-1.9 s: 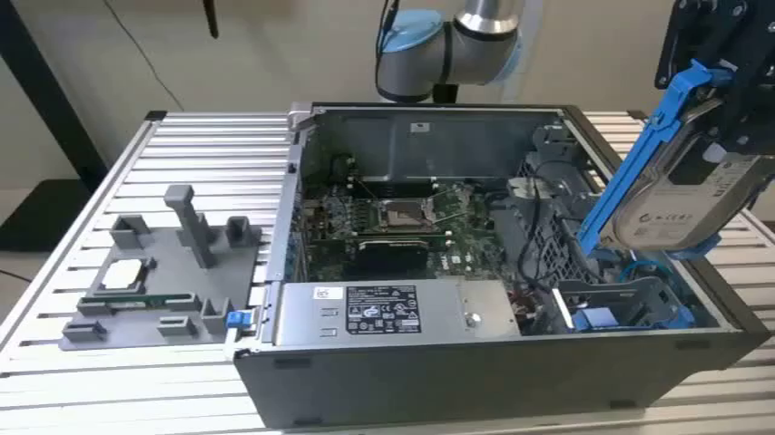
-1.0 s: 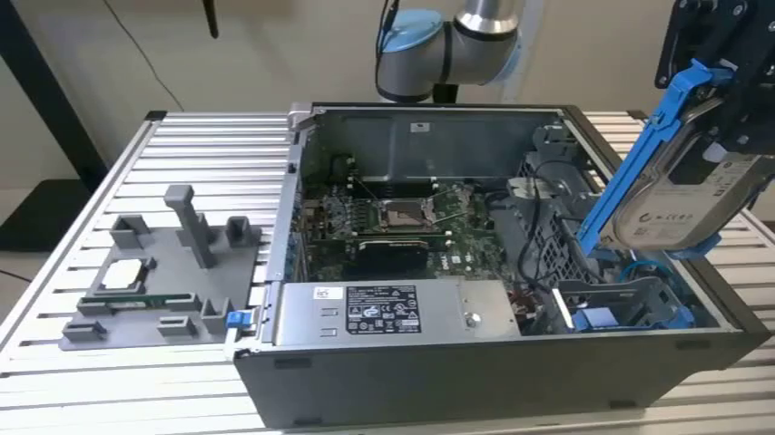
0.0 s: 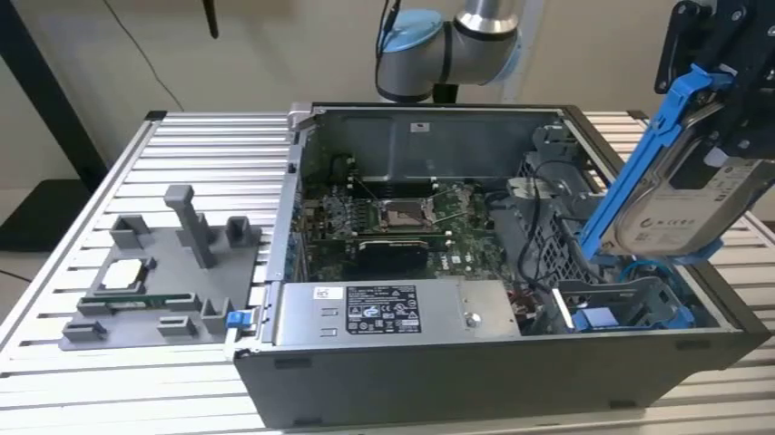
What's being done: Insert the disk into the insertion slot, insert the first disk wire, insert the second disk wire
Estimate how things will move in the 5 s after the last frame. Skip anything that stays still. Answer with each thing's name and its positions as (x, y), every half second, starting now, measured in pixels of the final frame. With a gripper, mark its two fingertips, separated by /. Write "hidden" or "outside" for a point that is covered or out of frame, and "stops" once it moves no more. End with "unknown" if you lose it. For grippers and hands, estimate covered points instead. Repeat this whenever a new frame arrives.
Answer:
hard disk in blue caddy: (693, 179) (695, 187) (691, 190) (687, 192) (683, 190) (679, 189) (675, 188) (670, 186) (667, 185) stops
gripper: (673, 175)/(673, 175) (675, 184)/(675, 184) (671, 189)/(671, 189) (664, 186)/(664, 186) (661, 185)/(661, 185) (660, 185)/(660, 185) (655, 183)/(655, 183) (651, 183)/(651, 183) (649, 182)/(649, 182) stops

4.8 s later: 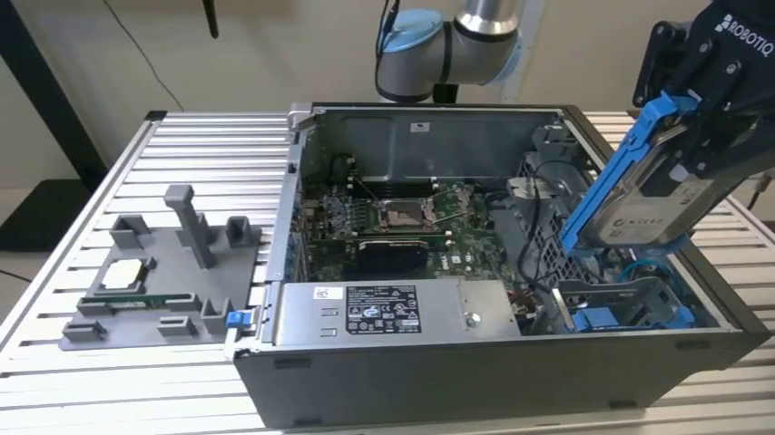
hard disk in blue caddy: (661, 184) (663, 187) (663, 191) (663, 197) (663, 203) (662, 209) (662, 209) (660, 211) (659, 213) stops
gripper: (643, 182)/(643, 182) (644, 183)/(644, 183) (649, 191)/(649, 191) (650, 199)/(650, 199) (648, 206)/(648, 206) (648, 207)/(648, 207) (647, 208)/(647, 208) (646, 209)/(646, 209) (645, 210)/(645, 210) stops

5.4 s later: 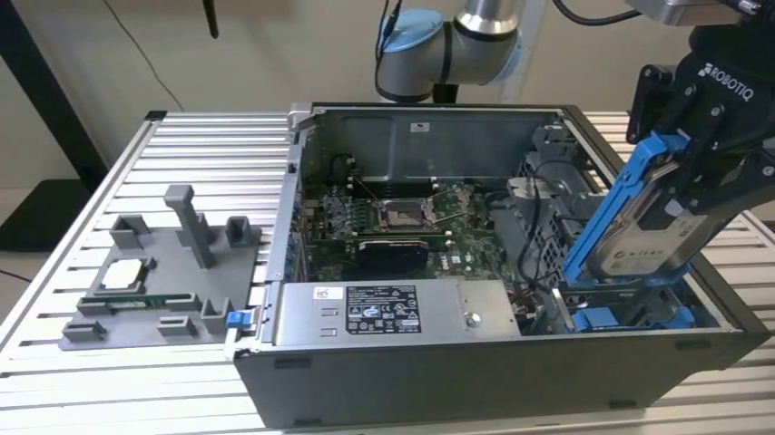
hard disk in blue caddy: (655, 217) (655, 218) (655, 220) (653, 222) (652, 224) (651, 226) (649, 227) (649, 230) (648, 233) (647, 237) (647, 240)
gripper: (642, 215)/(642, 215) (641, 216)/(641, 216) (641, 218)/(641, 218) (639, 221)/(639, 221) (638, 223)/(638, 223) (638, 224)/(638, 224) (636, 226)/(636, 226) (633, 230)/(633, 230) (637, 232)/(637, 232) (636, 236)/(636, 236) (636, 241)/(636, 241)

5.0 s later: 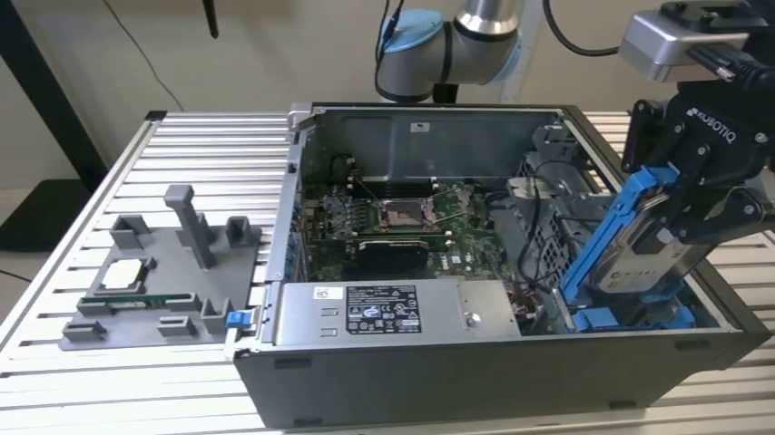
hard disk in blue caddy: (647, 240) (645, 242) (645, 241) (648, 237) (650, 237) (651, 239) (649, 243) (647, 244) (642, 252) (633, 270) (624, 287)

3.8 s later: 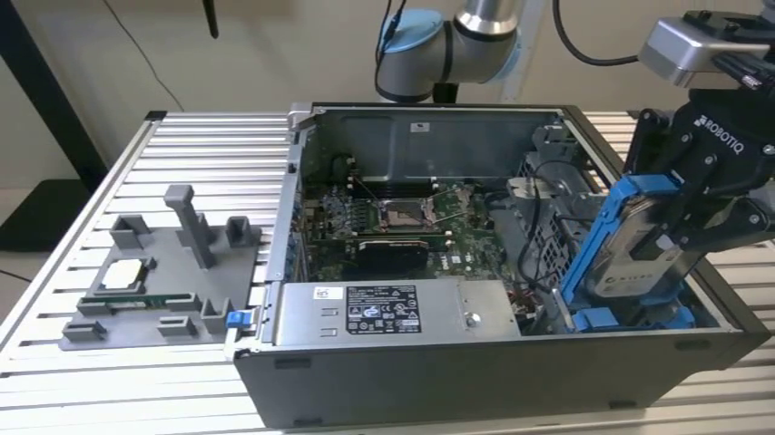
hard disk in blue caddy: (645, 245) (637, 263) (628, 280) (619, 297) (610, 315) (607, 321) stops
gripper: (633, 247)/(633, 247) (632, 246)/(632, 246) (631, 241)/(631, 241) (617, 193)/(669, 270) (619, 189)/(672, 267) (623, 184)/(674, 262) (623, 183)/(674, 261) (621, 183)/(672, 260) (618, 181)/(669, 257) stops

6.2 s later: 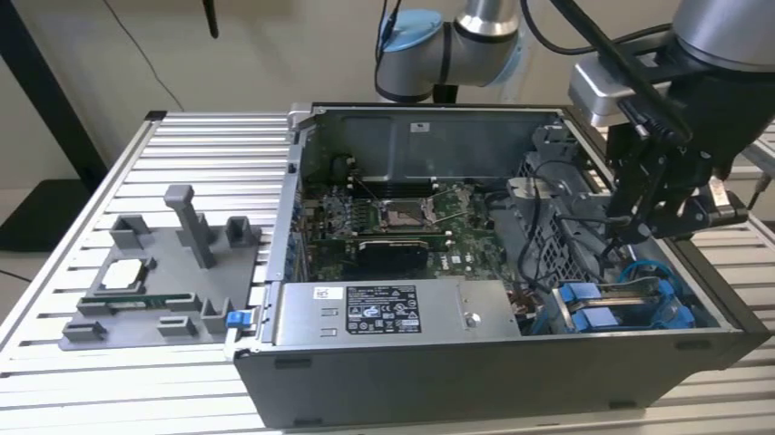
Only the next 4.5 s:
gripper: (607, 183)/(655, 257) (602, 185)/(648, 257) (616, 226)/(616, 226) (616, 226)/(616, 226) (616, 226)/(616, 226) (616, 226)/(616, 226) (618, 227)/(618, 227) (623, 233)/(623, 233) (628, 241)/(628, 241) (631, 251)/(631, 251)

